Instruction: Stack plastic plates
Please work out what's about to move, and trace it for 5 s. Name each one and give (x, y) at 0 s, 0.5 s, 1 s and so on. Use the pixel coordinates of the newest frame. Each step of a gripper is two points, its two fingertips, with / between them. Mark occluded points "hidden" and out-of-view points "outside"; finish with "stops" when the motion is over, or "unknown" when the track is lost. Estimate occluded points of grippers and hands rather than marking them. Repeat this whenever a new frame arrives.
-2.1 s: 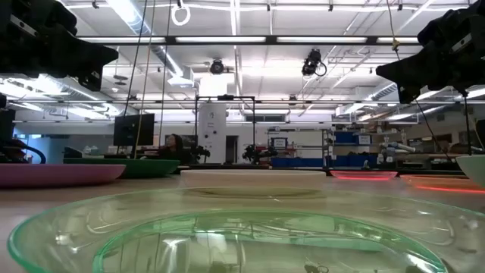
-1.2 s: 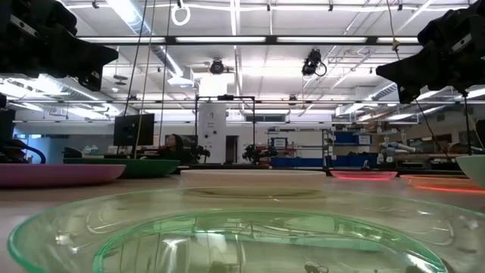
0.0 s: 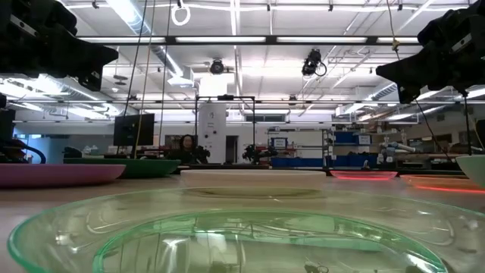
light green plate: (476, 171) (476, 171) (476, 171) (476, 171) (476, 171) (476, 171) (476, 171) (476, 171) (476, 171) (476, 171) (468, 142)
robot's left gripper: (116, 56)/(115, 55) (116, 56)/(115, 55) (116, 56)/(115, 55) (116, 56)/(115, 55) (116, 56)/(115, 55) (126, 64)/(126, 64) (127, 65)/(126, 64) (127, 65)/(126, 65) (126, 39)/(126, 38) (125, 30)/(124, 29) (132, 25)/(132, 24)
robot's right gripper: (376, 72)/(376, 73) (376, 72)/(376, 73) (376, 72)/(376, 73) (376, 72)/(376, 73) (376, 72)/(376, 73) (376, 45)/(375, 46) (367, 60)/(367, 60) (433, 100)/(432, 101) outside/(454, 124) outside/(457, 167) outside/(482, 183)

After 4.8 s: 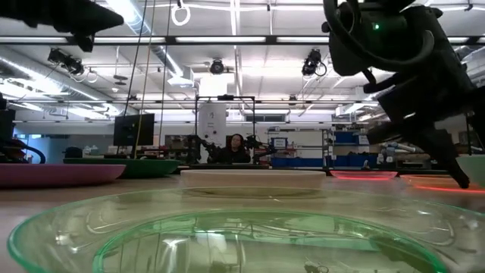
light green plate: (476, 171) (452, 83) (412, 43) (372, 36) (358, 22) (349, 30) (317, 39) (225, 72) (149, 109) (138, 129) (125, 148)
robot's left gripper: (123, 23)/(123, 22) (160, 60)/(159, 57) (227, 34)/outside (253, 43)/outside (258, 37)/outside (255, 54)/(258, 49) (247, 53)/(248, 51) (154, 93)/(155, 93) (92, 93)/(93, 92) (97, 132)/(98, 132) (72, 149)/(74, 148)
robot's right gripper: outside/(473, 186) (464, 112)/(462, 113) (410, 53)/(410, 53) (403, 34)/(403, 35) (399, 33)/(400, 33) (388, 40)/(389, 41) (377, 4)/(391, 20) outside/(414, 14) outside/(406, 20) (450, 10)/(456, 35) (432, 16)/(440, 39)

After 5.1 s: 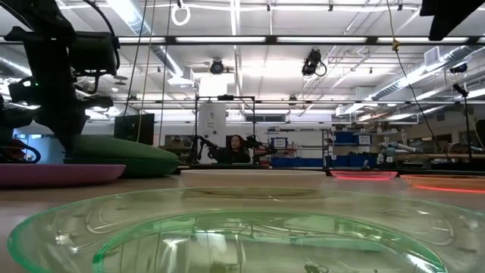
light green plate: (123, 150) (124, 158) (139, 163) stops
dark green plate: (122, 168) (124, 168) (137, 168) stops
pinkish purple plate: (55, 175) (55, 175) (55, 175) (55, 175) (55, 175) (55, 175) (55, 175) (77, 156) (144, 117) (149, 140) hidden
robot's left gripper: (70, 151)/(71, 150) (79, 152)/(94, 147) (88, 118)/(106, 112) (54, 139)/(73, 130) (46, 142)/(49, 141) (52, 155)/(40, 160) (46, 182)/(25, 190) (37, 151)/(35, 151) (129, 116)/(128, 116) (139, 141)/(139, 142) (138, 152)/(137, 153)
robot's right gripper: (426, 19)/(435, 41) (477, 4)/(472, 32) outside outside outside/(483, 31) outside/(476, 34) outside/(476, 34) outside (382, 23)/(370, 33) (297, 78)/(292, 79) (272, 145)/(264, 140)

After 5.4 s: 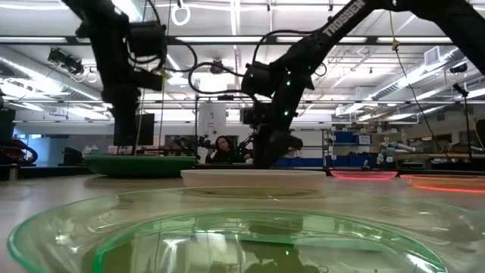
dark purple plate: (229, 168) (229, 167) (237, 165) (199, 141) (160, 134) (145, 150) hidden hidden hidden hidden hidden
robot's left gripper: (134, 138)/(134, 139) (132, 44)/(133, 39) outside outside outside outside outside outside outside (106, 49)/(115, 29) (163, 132)/(182, 120)
robot's right gripper: (261, 171)/(256, 166) (245, 169)/(243, 167) (252, 170)/(252, 170) (221, 123)/(221, 122) (155, 126)/(155, 126) (140, 132)/(140, 132) (141, 130)/(143, 129) (141, 117)/(146, 116) (195, 71)/(198, 70) outside outside

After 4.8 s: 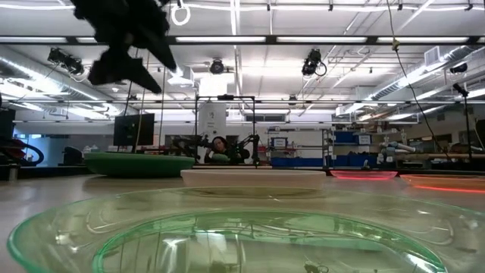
beige plate: (253, 180) (253, 180) (253, 180) (219, 146) (183, 121) (157, 136) (150, 151) (141, 155) stops
robot's left gripper: (160, 93)/(175, 72) (175, 156)/(200, 147) (164, 193)/(192, 188) (170, 186)/(172, 186) (133, 111)/(134, 111) (113, 129)/(114, 129) (100, 157)/(106, 156) (113, 120)/(129, 117) (145, 53)/(159, 41) outside outside
robot's right gripper: outside outside outside outside outside outside outside outside outside outside/(483, 171) outside/(482, 188)

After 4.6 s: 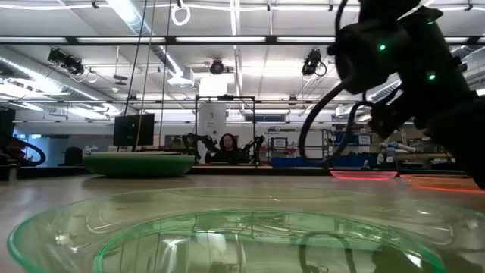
transparent orange plate: (452, 183) (452, 183) (452, 183) (408, 149) (367, 133) (358, 156) (363, 171) stops
transparent green plate: (259, 237) (259, 237) (259, 237) (259, 237) (259, 237) (259, 237) (259, 237) (259, 237) (253, 237) (243, 238) (236, 219)
robot's right gripper: outside/(482, 176) outside/(481, 188) outside/(482, 188) (441, 141)/(441, 141) (377, 120)/(376, 120) (381, 155)/(380, 154) (389, 164)/(382, 161) (365, 136)/(355, 133) (334, 90)/(336, 111) (350, 183)/(341, 199) (326, 200)/(327, 211)

